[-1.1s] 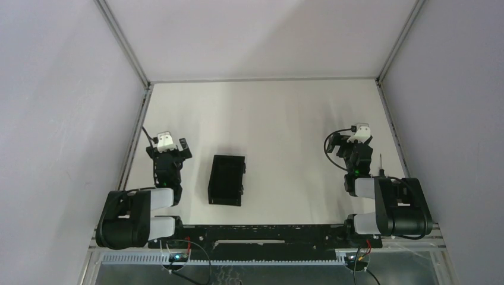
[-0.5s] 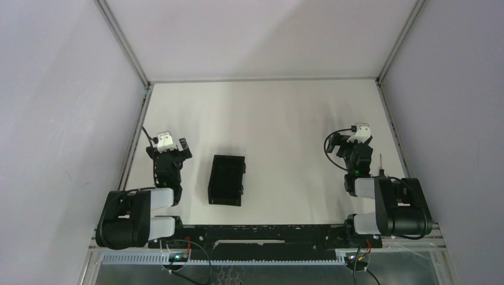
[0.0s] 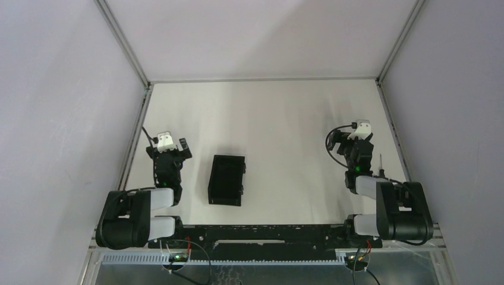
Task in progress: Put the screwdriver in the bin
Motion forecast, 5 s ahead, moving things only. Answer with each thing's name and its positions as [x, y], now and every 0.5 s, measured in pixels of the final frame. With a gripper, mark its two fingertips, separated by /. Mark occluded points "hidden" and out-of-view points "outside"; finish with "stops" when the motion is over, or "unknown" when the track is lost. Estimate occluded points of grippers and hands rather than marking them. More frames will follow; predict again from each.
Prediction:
yellow and black screwdriver: [382, 172] hidden hidden hidden [382, 172] [382, 172] [382, 172] [382, 170] [381, 162] [379, 121] [343, 73]
right gripper: [330, 148]/[340, 153] [341, 141]/[352, 146] [358, 147]/[370, 152] [366, 162]/[378, 167] [369, 167]/[382, 171] [372, 168]/[384, 172] [376, 168]/[384, 171] [379, 169]/[384, 171] [378, 162]/[383, 164] [376, 124]/[382, 126] [339, 79]/[345, 82]

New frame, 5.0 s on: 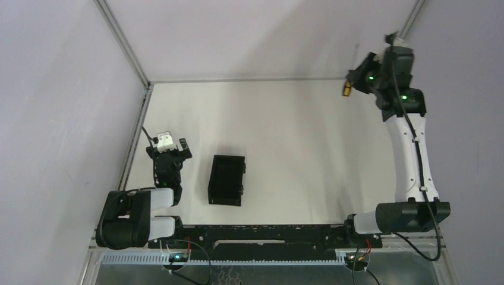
yellow and black screwdriver: [351, 71] [260, 97] [224, 145] [225, 171] [224, 178] stops
right gripper: [347, 77]/[353, 80] [259, 103]/[264, 105] [224, 152]/[229, 152] [224, 174]/[229, 172] [222, 180]/[228, 178] [220, 162]/[230, 164] [258, 127]/[268, 131] [325, 117]/[336, 122] [335, 150]/[345, 154] [333, 150]/[343, 154] [330, 150]/[341, 154]

